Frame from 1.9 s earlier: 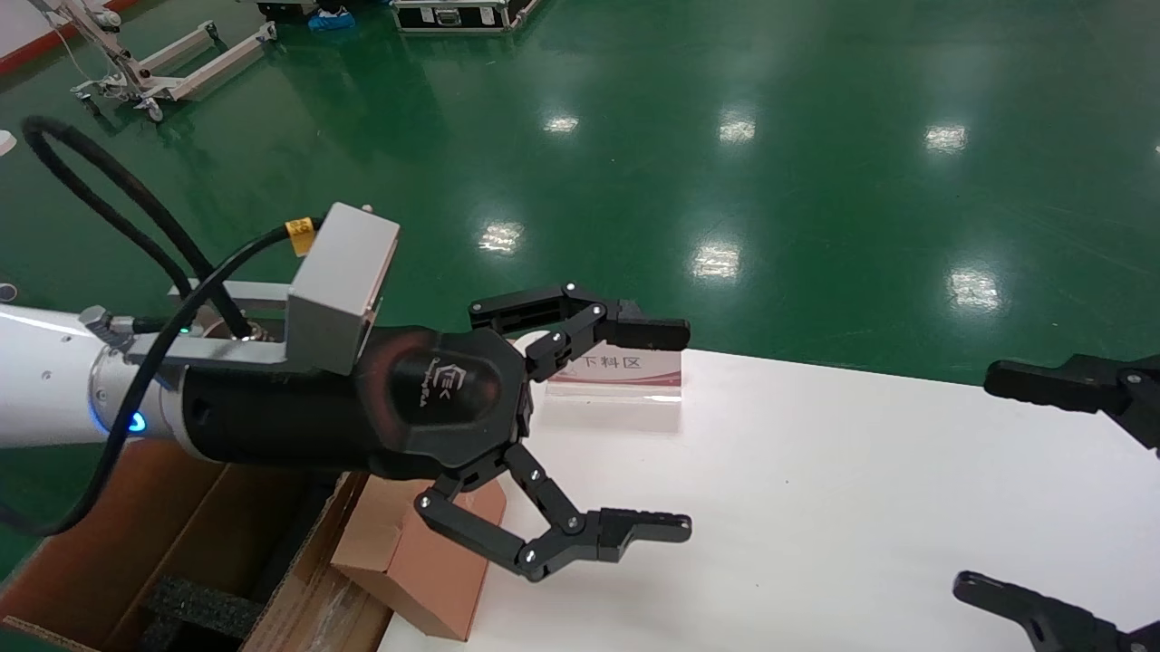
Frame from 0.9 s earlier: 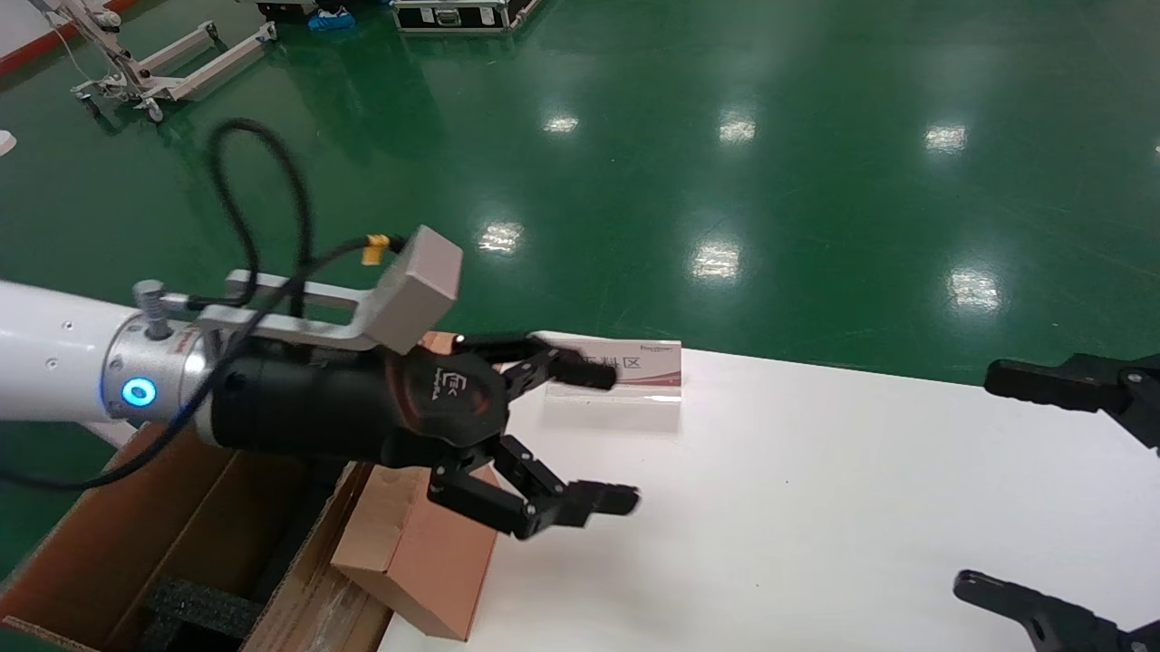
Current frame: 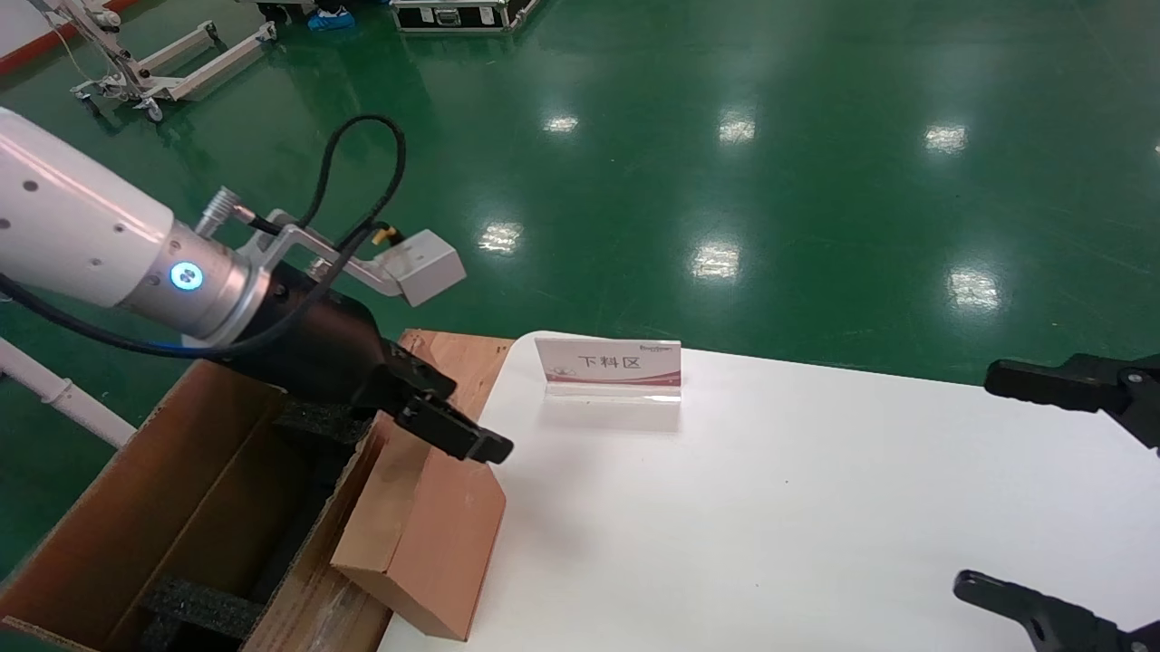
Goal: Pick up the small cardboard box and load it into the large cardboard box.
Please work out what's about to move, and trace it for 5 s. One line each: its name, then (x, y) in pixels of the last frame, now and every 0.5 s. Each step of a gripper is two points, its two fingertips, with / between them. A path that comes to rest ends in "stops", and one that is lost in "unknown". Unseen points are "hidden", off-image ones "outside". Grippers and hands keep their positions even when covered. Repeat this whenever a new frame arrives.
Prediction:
small cardboard box: (422, 516) (422, 516) (422, 516) (422, 516) (422, 516) (422, 516) (400, 415) (371, 288) (343, 161) (190, 338) (156, 420)
robot's left gripper: (508, 449)/(470, 392) (452, 464)/(408, 410) (441, 471)/(394, 421) (449, 491)/(402, 442) (445, 506)/(398, 457) (444, 505)/(399, 458) (442, 500)/(408, 465) (440, 375)/(424, 361) (334, 178)/(321, 167) (204, 313)/(193, 302) (183, 396)/(171, 387)

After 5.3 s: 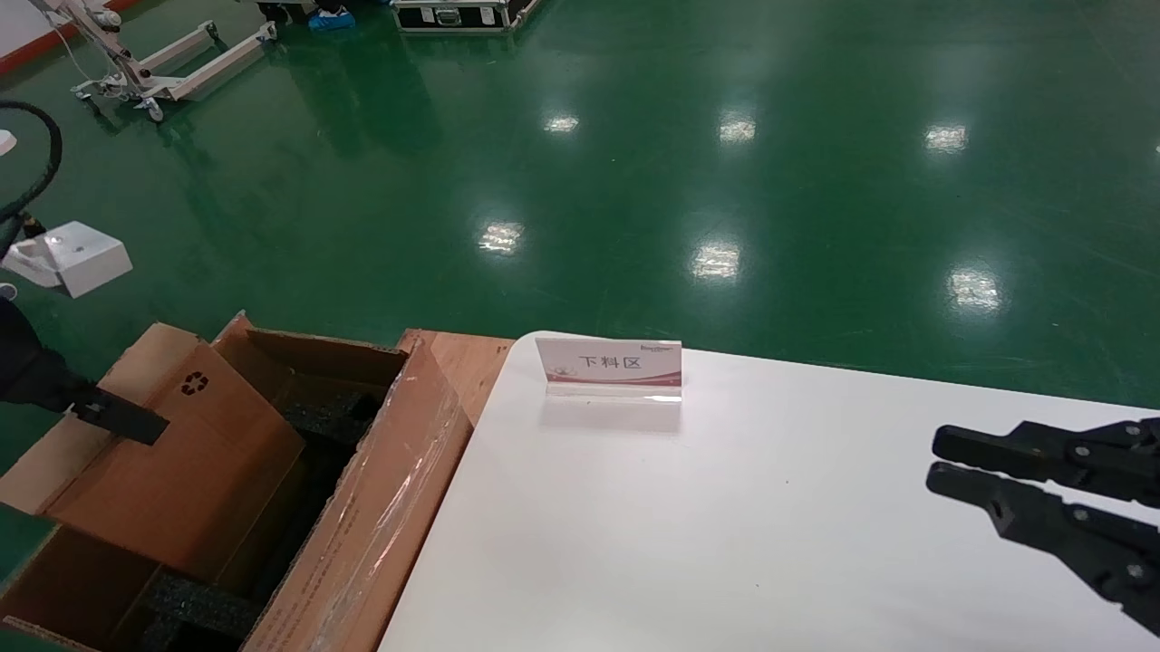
small cardboard box: (154, 455) (161, 473) (153, 473) (155, 466) (159, 467) (164, 488) (163, 497) (195, 513) (249, 541) (265, 551) (265, 551)
robot's left gripper: (183, 415)/(172, 407) (183, 431)/(171, 423) (172, 430)/(161, 423) (174, 426)/(163, 419) (174, 426)/(164, 418) (170, 455)/(160, 448) (168, 463)/(156, 455) (174, 467)/(147, 448) (221, 430)/(177, 395) (315, 317)/(268, 266) (394, 324)/(357, 265)

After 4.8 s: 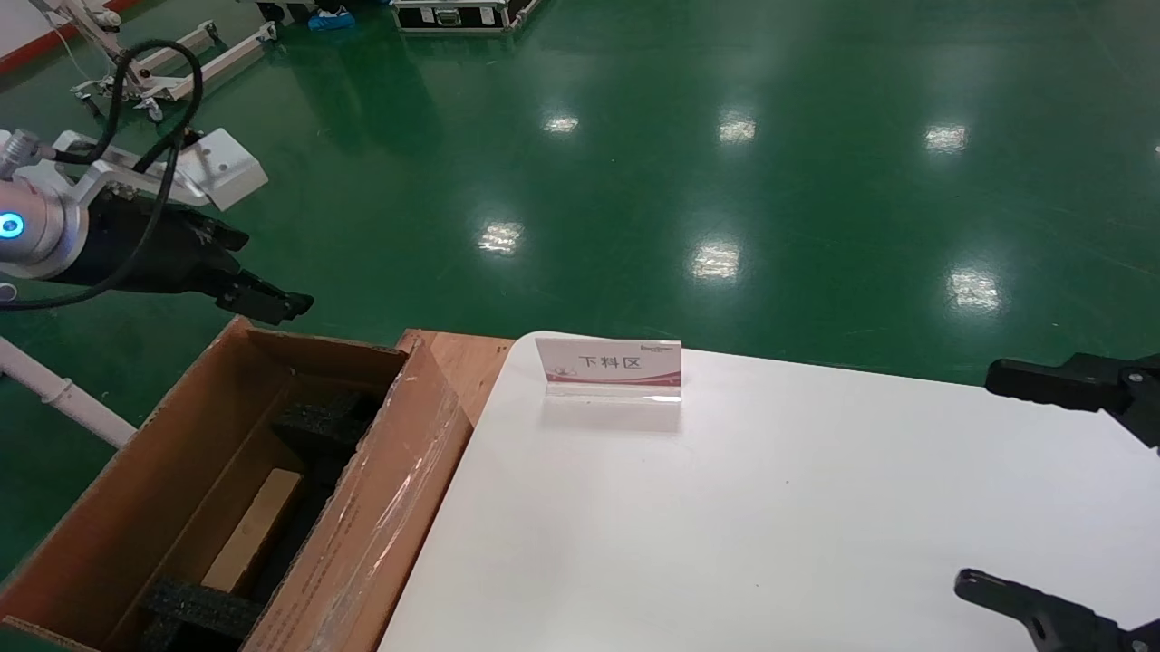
robot's left gripper: (352, 308)/(310, 252) (470, 363)/(443, 298) (589, 438)/(575, 352) (683, 509)/(680, 385) (697, 544)/(702, 368) stops

